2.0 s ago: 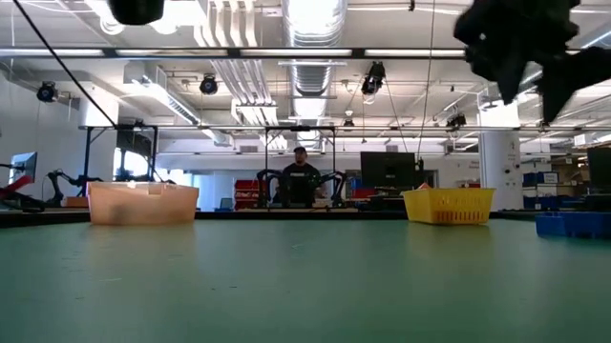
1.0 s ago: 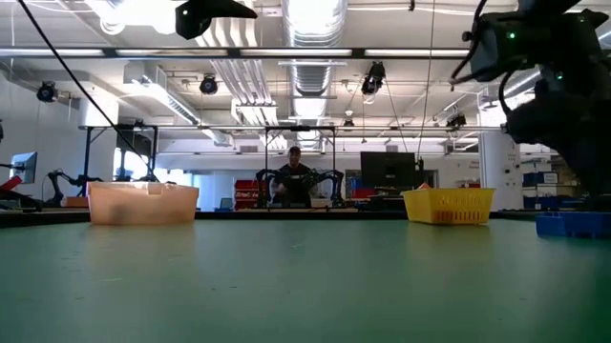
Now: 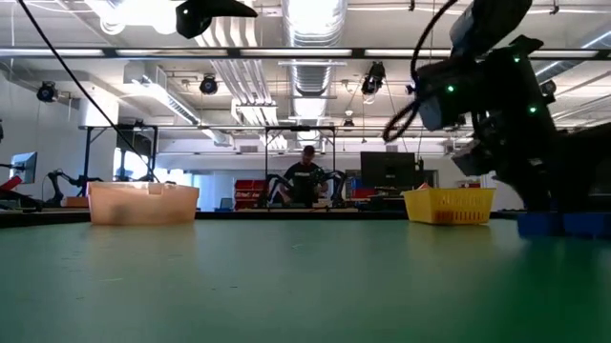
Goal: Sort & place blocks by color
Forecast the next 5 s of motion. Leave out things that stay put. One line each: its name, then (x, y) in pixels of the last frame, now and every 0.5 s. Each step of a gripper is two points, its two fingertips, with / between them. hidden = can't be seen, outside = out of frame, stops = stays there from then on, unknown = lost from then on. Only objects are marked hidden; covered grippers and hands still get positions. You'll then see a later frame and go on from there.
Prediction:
blue block: (541, 225) (466, 198) (360, 172) (210, 149) (160, 147) hidden hidden hidden hidden hidden hidden
blue block: (590, 225) (590, 225) (590, 225) (590, 225) (590, 225) (590, 225) (590, 225) (590, 225) (590, 225) (590, 225) (556, 194)
robot's left gripper: (254, 12)/outside (255, 11)/outside outside outside outside outside outside outside outside outside outside
robot's right gripper: (579, 234)/(550, 229) (531, 244)/(514, 241) (298, 145)/(299, 149) (172, 159)/(174, 159) (167, 151)/(173, 154) (173, 133)/(189, 147) (326, 63)/(342, 87) (453, 69)/(475, 81) (542, 164)/(572, 166) (584, 234)/outside (575, 242)/(588, 241)

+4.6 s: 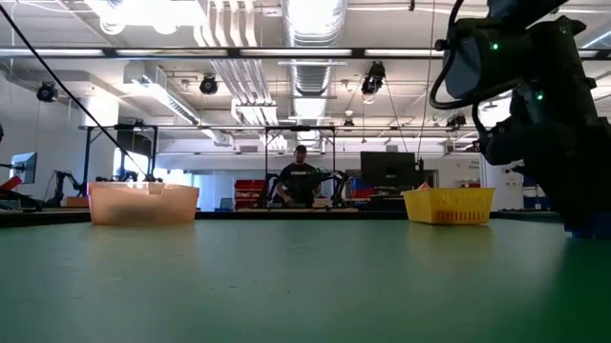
blue block: (590, 225) (547, 187) hidden hidden hidden hidden hidden hidden hidden hidden hidden
robot's left gripper: outside outside outside outside outside outside outside outside (266, 49)/(269, 42) (176, 153)/(185, 154) (160, 165)/(174, 168)
robot's right gripper: (583, 235)/(608, 228) (554, 223)/(568, 224) (395, 47)/(403, 64) outside outside outside outside outside (365, 10)/(375, 50) (366, 23)/(378, 61) (368, 21)/(378, 58)

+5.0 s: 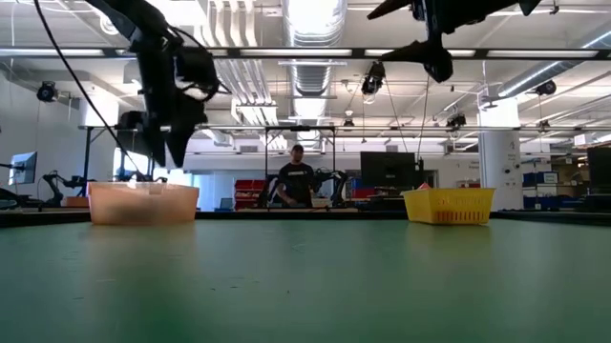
robot's left gripper: (162, 163)/(176, 165) (189, 56)/(192, 39) (161, 47)/(160, 43) (152, 67)/(152, 67) (155, 77)/(155, 77) (158, 85)/(158, 85) stops
robot's right gripper: (369, 19)/(378, 56) (425, 62)/(432, 79) (471, 48)/(473, 73) (479, 72)/(473, 85) (470, 100)/(468, 110) (468, 102)/(470, 116) stops

